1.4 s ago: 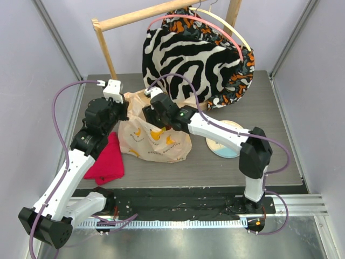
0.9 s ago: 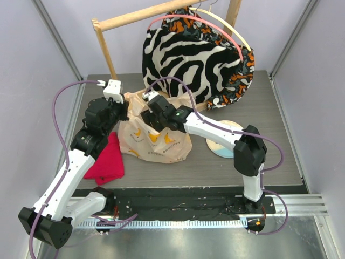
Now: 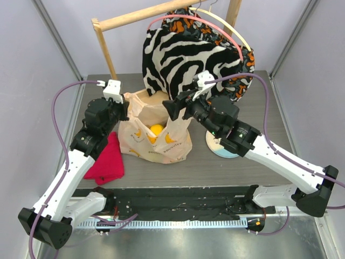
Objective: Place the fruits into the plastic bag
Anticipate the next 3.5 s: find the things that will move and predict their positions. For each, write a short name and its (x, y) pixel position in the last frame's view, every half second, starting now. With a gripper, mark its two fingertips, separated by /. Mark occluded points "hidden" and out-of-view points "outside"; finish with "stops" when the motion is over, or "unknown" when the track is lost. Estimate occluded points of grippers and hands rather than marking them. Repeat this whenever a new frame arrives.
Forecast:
banana-print plastic bag: (155, 131) (155, 131) (157, 129) (166, 126) (170, 127) (172, 125) stops
robot's left gripper: (128, 102)/(128, 102) (128, 102)/(128, 102) (129, 97)/(129, 97) (136, 89)/(136, 89) (132, 97)/(148, 102) (122, 92)/(142, 96) (111, 85)/(129, 86) (82, 103)/(102, 95)
robot's right gripper: (164, 101)/(180, 92) (172, 107)/(186, 103) (181, 95)/(181, 95) (189, 82)/(189, 82) (185, 94)/(202, 89) (206, 83)/(228, 80) (229, 87)/(250, 91) (240, 95)/(261, 100)

